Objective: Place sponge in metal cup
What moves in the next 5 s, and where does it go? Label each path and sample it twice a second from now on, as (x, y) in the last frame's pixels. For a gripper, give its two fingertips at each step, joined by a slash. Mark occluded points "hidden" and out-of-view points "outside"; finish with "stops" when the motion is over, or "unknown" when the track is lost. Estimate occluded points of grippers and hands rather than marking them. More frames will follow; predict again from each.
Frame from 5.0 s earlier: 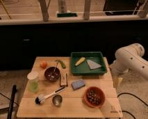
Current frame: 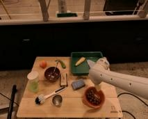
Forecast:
robot's right gripper: (98, 90)/(90, 76) (98, 89)/(88, 76) (96, 90)/(85, 77) (92, 90)/(80, 78) (87, 90)/(74, 79) (82, 88)/(70, 78) (81, 87)/(69, 78) (82, 88)/(70, 79) (85, 88)/(74, 79) (82, 87)/(77, 83) (79, 85)/(78, 85)

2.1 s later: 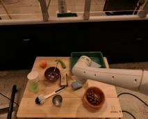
blue sponge: (78, 85) (78, 85) (78, 85) (78, 85) (78, 85) (78, 85) (77, 86) (75, 87) (74, 88) (72, 89) (70, 90)
robot's right gripper: (86, 89)/(73, 79) (82, 88)/(69, 78) (81, 87)/(69, 78) (83, 88)/(71, 79) (85, 88)/(74, 80) (81, 87)/(77, 84) (79, 85)/(78, 85) (78, 85)/(77, 85) (77, 85)/(76, 85) (76, 85)/(75, 85) (73, 86)/(72, 86)

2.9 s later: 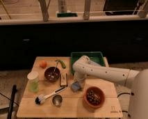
blue sponge: (77, 86) (76, 87) (74, 88) (72, 89) (70, 89) (69, 90) (67, 91) (65, 92) (63, 93) (62, 94) (60, 95)
robot's right gripper: (79, 85)/(78, 85) (78, 85)/(78, 85) (78, 85)/(77, 84) (76, 85)/(75, 85) (74, 86)/(73, 86) (71, 88)/(70, 87) (68, 89)/(67, 89) (65, 91)/(64, 90) (64, 91)/(63, 91) (63, 92)/(62, 91) (61, 92)/(60, 92)

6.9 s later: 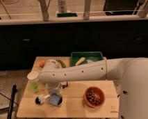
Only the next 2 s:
robot's right gripper: (63, 97)/(48, 96) (64, 97)/(46, 95) (64, 96)/(47, 94) (64, 95)/(47, 93) (64, 93)/(47, 91)

